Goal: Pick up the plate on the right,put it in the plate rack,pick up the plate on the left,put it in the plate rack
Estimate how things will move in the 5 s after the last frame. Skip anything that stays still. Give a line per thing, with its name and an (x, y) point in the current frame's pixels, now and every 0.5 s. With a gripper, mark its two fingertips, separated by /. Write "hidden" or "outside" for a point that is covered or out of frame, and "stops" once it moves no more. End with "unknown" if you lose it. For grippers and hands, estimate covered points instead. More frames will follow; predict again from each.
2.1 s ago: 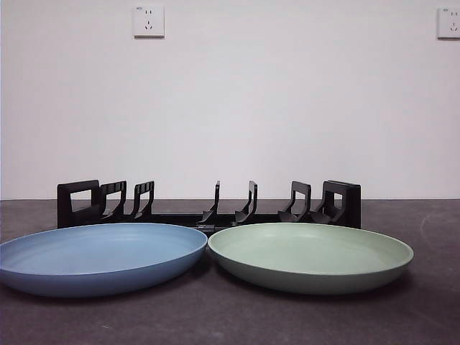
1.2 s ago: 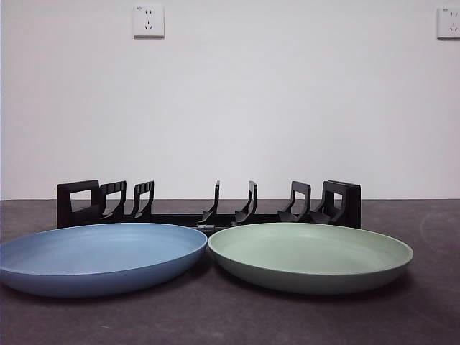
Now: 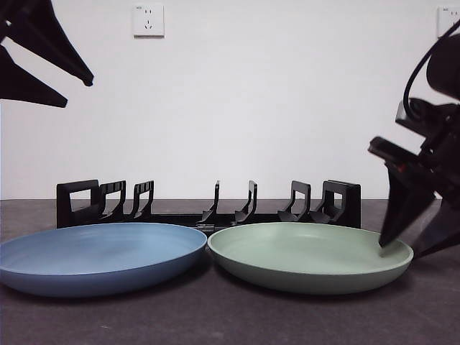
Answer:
green plate: (310, 258) (318, 239) (321, 190) (312, 166) (309, 143) (302, 40) (158, 26) (130, 81) (124, 143) (125, 161) (132, 163)
left gripper: (91, 83)/(65, 104) (128, 73)/(107, 93) (187, 88)/(178, 87) (232, 201)/(233, 155) (277, 177)/(275, 155) outside outside outside (136, 97)/(128, 95) (136, 97)/(124, 102) (139, 58)/(116, 78)
right gripper: (382, 245)/(409, 259) (391, 233)/(399, 238) (394, 183)/(401, 189) (383, 162)/(393, 170) (384, 135)/(409, 152) (400, 33)/(426, 50) (411, 24)/(439, 34) (413, 28)/(440, 38) (413, 28)/(440, 38) (385, 32)/(411, 45) (320, 46)/(342, 68)

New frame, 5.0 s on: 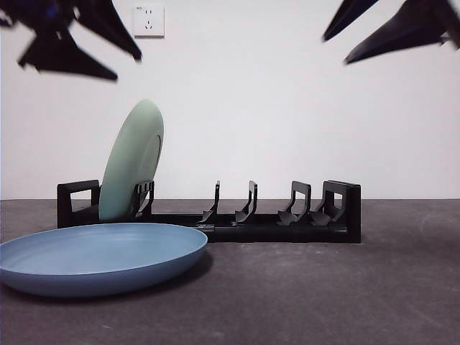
blue plate: (101, 259) (101, 259) (101, 257) (117, 239) (215, 158) (247, 130) (280, 122) (312, 84) (256, 97) (240, 135) (239, 163)
left gripper: (139, 58)/(116, 78) outside outside outside (190, 57)/(177, 53) (247, 178)/(240, 130) (295, 129)/(288, 116) (351, 35)/(342, 33) (274, 43)/(267, 44) (253, 93)/(246, 93) (255, 119)/(243, 123)
right gripper: (324, 40)/(346, 62) (223, 195)/(244, 215) (195, 237)/(215, 248) (214, 237)/(221, 240) (299, 152)/(306, 155) (330, 116)/(337, 119) (341, 96)/(349, 101) outside outside outside (441, 2)/(444, 3)

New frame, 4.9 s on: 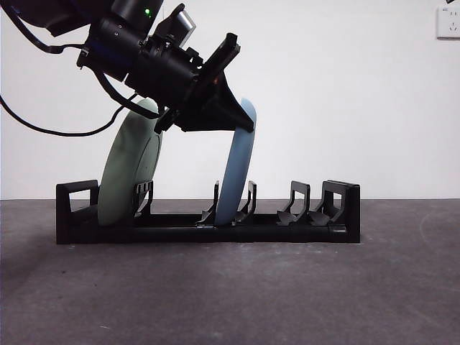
blue plate: (236, 162) (249, 167) stops
left gripper: (252, 130)/(245, 129) (266, 79)/(236, 99) outside outside outside outside outside outside outside outside outside
right gripper: (447, 2)/(451, 3) (417, 3)/(420, 4) (423, 22)/(429, 26) (448, 48)/(451, 54) (453, 51)/(457, 58) (454, 51)/(457, 58) (454, 51)/(457, 58) (454, 51)/(457, 58) outside outside outside

